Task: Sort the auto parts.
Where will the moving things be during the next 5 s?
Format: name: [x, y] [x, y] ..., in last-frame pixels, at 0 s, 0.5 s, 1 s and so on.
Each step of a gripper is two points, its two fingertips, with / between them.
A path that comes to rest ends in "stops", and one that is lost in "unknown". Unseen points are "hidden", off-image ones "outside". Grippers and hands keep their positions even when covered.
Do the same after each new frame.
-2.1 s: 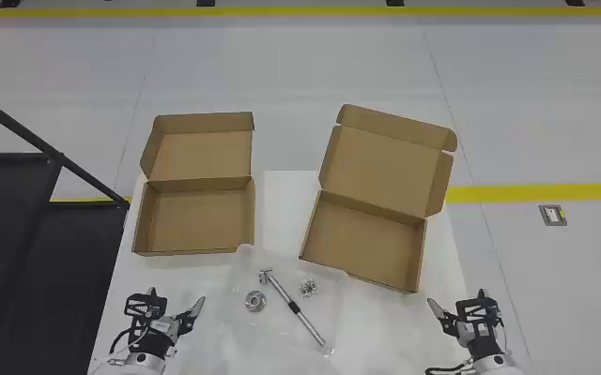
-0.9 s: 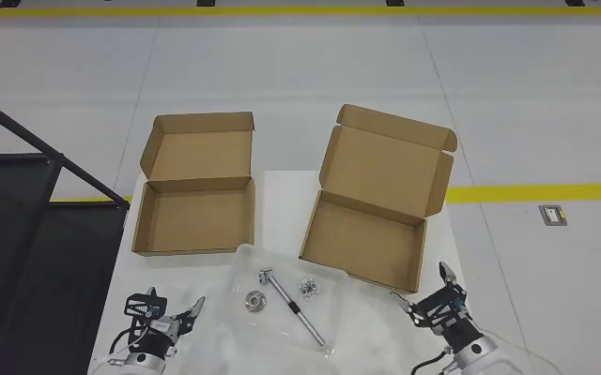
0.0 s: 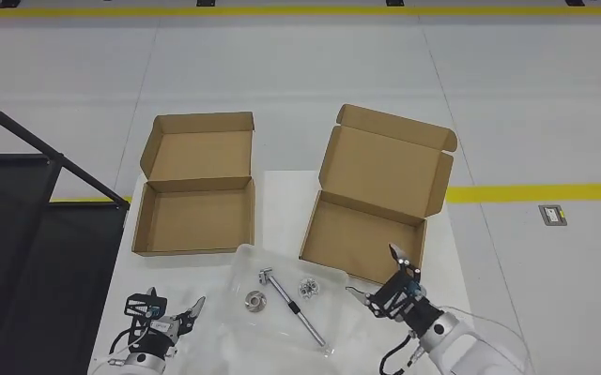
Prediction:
round silver slotted hub: [308, 288] [308, 288] [308, 288] [308, 288] hidden hidden hidden [313, 238] [318, 225] hidden hidden
robot's right gripper: [344, 292]/[392, 244] [318, 318]/[337, 258] [304, 328]/[318, 264] [291, 333]/[299, 272] [292, 325]/[303, 268] [295, 312]/[306, 269] [299, 296]/[305, 276] [301, 266]/[311, 241] [305, 237]/[319, 215] [310, 224]/[326, 210] [329, 219]/[344, 209]

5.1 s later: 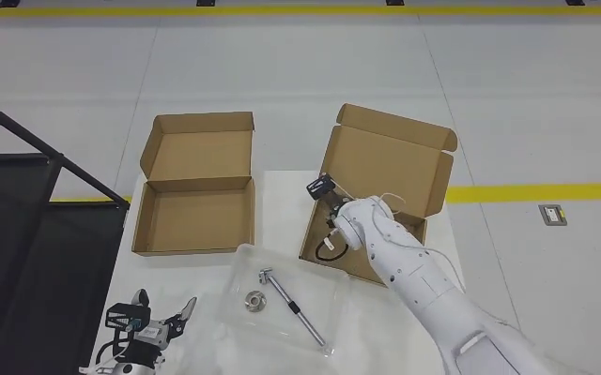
metal rod with black band: [297, 310] [297, 310] [297, 310] [297, 310] hidden hidden hidden hidden hidden [309, 249] [361, 234]
robot's right gripper: [329, 218]/[345, 208] [314, 220]/[354, 193] [290, 255]/[330, 212] [276, 319]/[302, 264] [284, 315]/[303, 282] [285, 315]/[300, 294] [287, 316]/[302, 297] [289, 313]/[297, 303] [289, 295]/[290, 294] [295, 247]/[296, 245] [361, 221]/[362, 220]

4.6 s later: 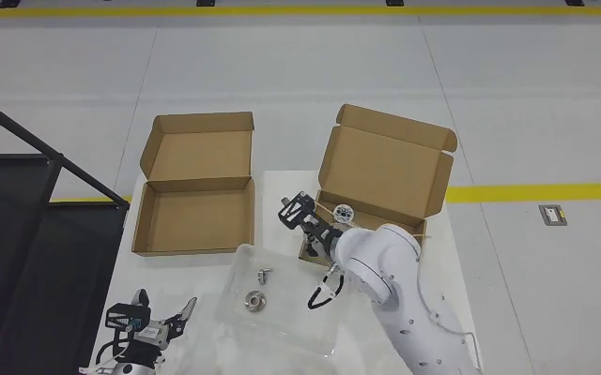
metal rod with black band: [316, 234] [372, 234] [380, 252] [379, 250] [378, 249] hidden hidden [378, 249] stops
robot's left gripper: [137, 291]/[197, 299] [137, 291]/[197, 299] [137, 291]/[197, 299] [137, 291]/[197, 299] [137, 291]/[197, 299] [137, 291]/[197, 299] [138, 288]/[199, 297] [168, 263]/[221, 294] [227, 257]/[263, 306] [230, 257]/[265, 306] [231, 255]/[255, 311]
robot's right gripper: [307, 233]/[308, 232] [365, 226]/[366, 226] [374, 245]/[375, 244] [372, 247]/[378, 243] [362, 238]/[377, 228] [324, 242]/[341, 216] [314, 263]/[341, 205] [324, 283]/[353, 213] [336, 329]/[360, 245] stops

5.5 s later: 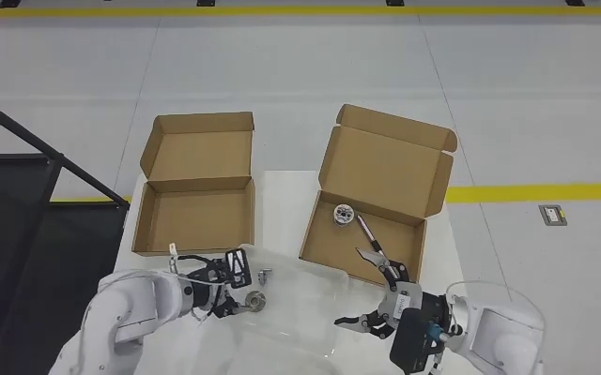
small metal elbow fitting: [264, 276] [264, 276] [264, 276] [264, 276] [264, 276] [264, 276] [265, 276] [267, 276] [258, 274] [186, 256] [181, 237]
robot's left gripper: [238, 251]/[251, 313] [252, 258]/[269, 315] [253, 262]/[271, 318] [252, 263]/[277, 309] [250, 260]/[278, 298] [255, 262]/[274, 287] [257, 267]/[272, 286] [264, 275]/[268, 280] [254, 271]/[259, 276] [185, 252]/[191, 256] [186, 252]/[192, 255]

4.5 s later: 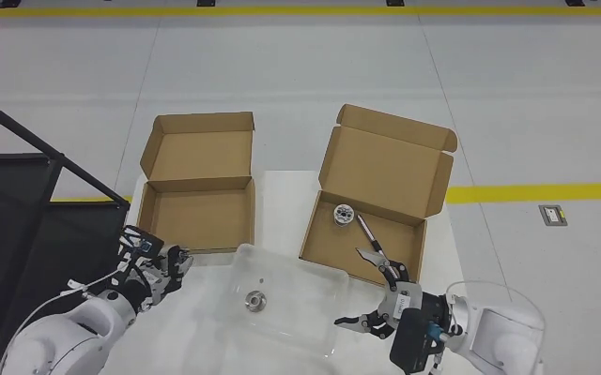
small metal elbow fitting: [186, 256] [181, 237] [176, 218] [185, 216] [191, 216] [197, 216] [203, 223] stops
robot's left gripper: [185, 252]/[191, 256] [186, 252]/[192, 255] [173, 214]/[179, 216] [178, 216]/[184, 217] [179, 209]/[184, 210] [194, 213]/[199, 214] [193, 220]/[209, 224] [175, 210]/[212, 222] [183, 191]/[217, 220] [241, 219]/[262, 277] [252, 230]/[267, 290]

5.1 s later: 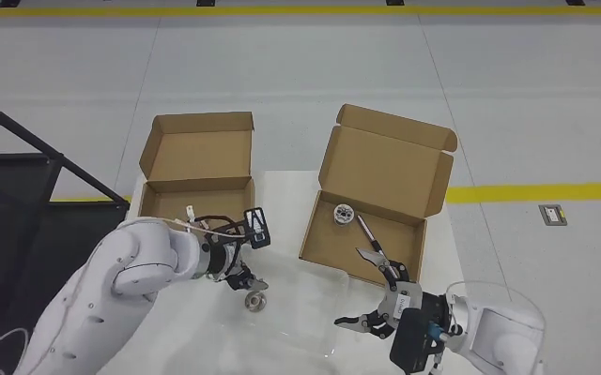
round steel flange: [255, 301] [255, 301] [255, 301] [255, 301] [255, 301] [255, 301] [255, 300] [253, 288] [221, 251] [196, 221] [191, 207]
robot's left gripper: [252, 230]/[267, 291] [268, 273]/[265, 337] [255, 273]/[250, 327] [258, 278]/[256, 316] [261, 286]/[260, 314] [259, 289]/[259, 316] [259, 288]/[259, 311] [260, 284]/[261, 292] [237, 241]/[240, 249] [197, 219]/[202, 226] [187, 204]/[193, 209]

